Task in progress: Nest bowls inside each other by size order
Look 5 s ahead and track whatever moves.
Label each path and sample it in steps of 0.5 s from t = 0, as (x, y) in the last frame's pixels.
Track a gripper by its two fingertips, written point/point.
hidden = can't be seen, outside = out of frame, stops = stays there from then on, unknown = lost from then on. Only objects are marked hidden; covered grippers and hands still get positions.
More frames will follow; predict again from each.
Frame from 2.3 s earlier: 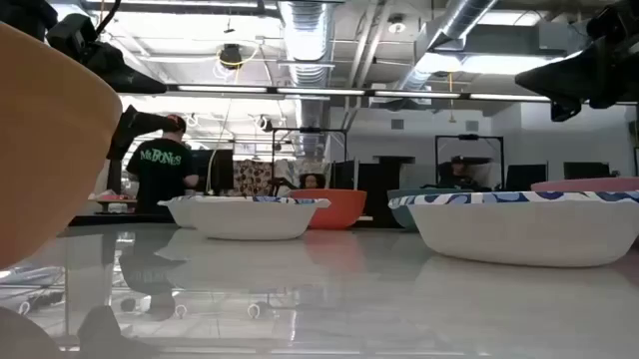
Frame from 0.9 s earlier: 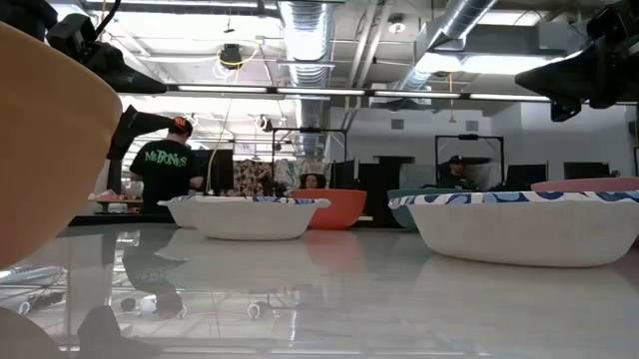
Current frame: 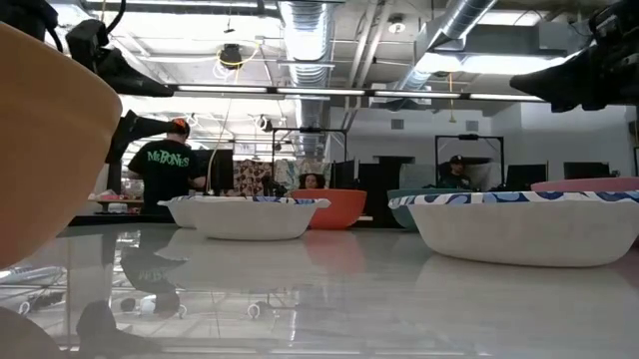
white paper bowl with blue pattern: (212, 213) (212, 213) (212, 213) (212, 213) (212, 213) (212, 213) (212, 213) (210, 196) (209, 174) (272, 80) (283, 63)
robot's left gripper: (174, 125)/(171, 95) (178, 92)/(175, 57) (177, 22)/outside (174, 71)/(187, 55) (198, 114)/(191, 116) (201, 162)/(192, 169) (192, 189)/(184, 201) (185, 220)/(179, 227) (219, 167)/(219, 167) (258, 87)/(258, 88) (254, 77)/(254, 77)
robot's right gripper: (509, 87)/(508, 88) (508, 50)/(507, 54) outside outside outside outside outside outside outside (464, 2)/(472, 22) (391, 46)/(402, 72)

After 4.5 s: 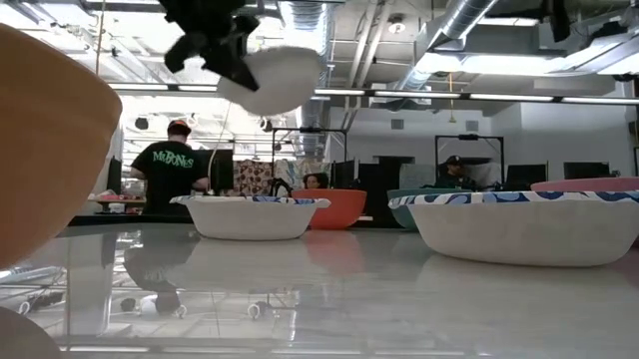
white paper bowl with blue pattern: (272, 80) (283, 63) (287, 68) (291, 74) (298, 79) (309, 84) (334, 97) (474, 87) (486, 148) (505, 182) (518, 211)
robot's left gripper: (258, 87)/(258, 88) (254, 77)/(254, 77) (247, 82)/(247, 82) (245, 84)/(245, 84) (263, 87)/(262, 87) (283, 33)/(271, 44) (262, 4)/(253, 4) outside outside outside outside
robot's right gripper: (464, 2)/(472, 22) (391, 46)/(402, 72) (346, 34)/(355, 72) (320, 36)/(329, 72) (334, 85)/(335, 87) (341, 92)/(342, 92) (378, 110)/(378, 111) (500, 101)/(500, 102) (513, 153)/(514, 153) (543, 175)/(547, 179) (545, 173)/(567, 191)

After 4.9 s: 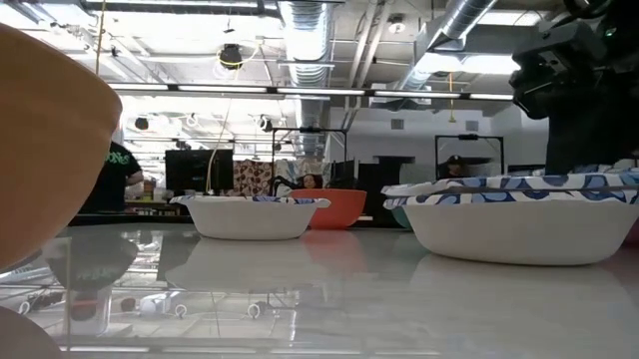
white paper bowl with blue pattern: (518, 228) (509, 228) (502, 228) stops
light orange plastic bowl: (25, 142) (25, 142) (25, 142) (25, 142) (25, 142) (25, 142) (25, 142) (30, 142) (37, 142) (42, 142) (42, 142)
robot's left gripper: outside (215, 14)/outside (179, 34)/(170, 17) (77, 38)/(26, 6) outside outside outside outside outside outside (50, 181)/(50, 181)
robot's right gripper: (549, 176)/(565, 189) (515, 141)/(542, 170) (537, 157)/(563, 179) (514, 127)/(535, 151) (509, 128)/(531, 151) (509, 128)/(531, 151) (510, 127)/(533, 151) (513, 127)/(536, 152) (510, 128)/(535, 152) (493, 133)/(522, 156) (470, 133)/(499, 155)

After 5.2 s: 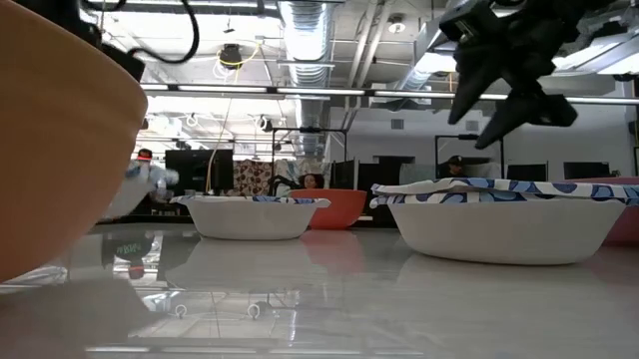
white paper bowl with blue pattern: (85, 187) (160, 114) (219, 89) (267, 97) (309, 104) (322, 99) (331, 98) (358, 99) (385, 100) (417, 84) (460, 107)
robot's left gripper: (58, 158)/(58, 158) (121, 105)/(121, 105) (214, 94)/(214, 94) (245, 92)/(245, 92) (272, 108)/(272, 108) (282, 103)/(282, 103) (281, 104)/(281, 104) (291, 92)/(296, 87) (290, 85)/(305, 62) (278, 44)/(289, 16) (270, 39)/(279, 11)
robot's right gripper: (448, 119)/(475, 145) (411, 95)/(433, 125) (385, 72)/(403, 104) (365, 46)/(379, 77) (368, 55)/(383, 84) (370, 70)/(386, 97) (359, 95)/(368, 107) (371, 110)/(372, 110) (389, 123)/(389, 123) (440, 108)/(441, 109) (480, 127)/(480, 127)

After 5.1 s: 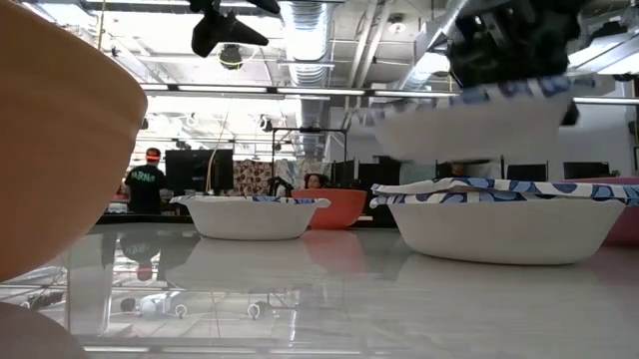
white paper bowl with blue pattern: (469, 121) (494, 147) (505, 167) (512, 184) (513, 191) (513, 196) stops
robot's left gripper: (269, 40)/(279, 13) (269, 40)/(279, 12) (267, 44)/(277, 16) (265, 47)/(276, 20) (257, 59)/(268, 34) (237, 85)/(246, 67) (228, 148)/(239, 142) (227, 177)/(235, 175) (219, 198)/(227, 197) (208, 216)/(216, 213) (211, 215)/(211, 215)
robot's right gripper: (493, 144)/(493, 144) (516, 173)/(517, 174) (528, 189)/(529, 191) (522, 175)/(535, 196) (514, 154)/(533, 181) (529, 138)/(542, 156) (526, 137)/(540, 155) (525, 138)/(538, 155) (524, 138)/(537, 155) (522, 138)/(535, 155) (514, 136)/(528, 154)

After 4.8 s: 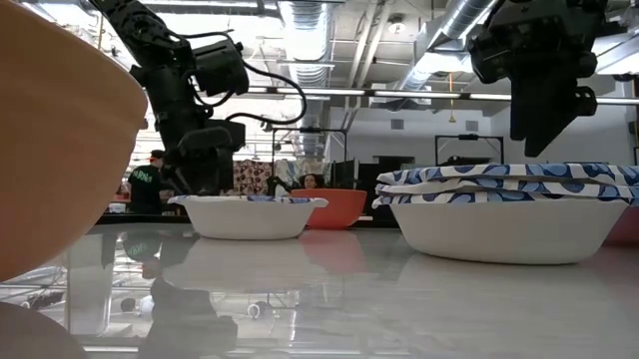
white paper bowl with blue pattern: (248, 217) (250, 214) (273, 207) (303, 176) (332, 146) (345, 127) (356, 120) (365, 119) (375, 129) (397, 105) (438, 66)
robot's left gripper: (209, 216)/(212, 214) (210, 215)/(211, 214) (235, 197)/(236, 197) (271, 159)/(271, 159) (289, 138)/(289, 138) (303, 125)/(303, 125) (310, 116)/(310, 116) (310, 117)/(310, 117) (306, 122)/(319, 104) (302, 89)/(315, 62) (288, 71)/(301, 45)
robot's right gripper: (514, 136)/(529, 154) (509, 137)/(525, 154) (473, 142)/(498, 156) (413, 118)/(434, 138) (399, 109)/(418, 127) (397, 108)/(416, 125) (400, 112)/(414, 123) (407, 119)/(408, 120) (420, 133)/(420, 134) (424, 123)/(424, 124) (474, 94)/(475, 95)

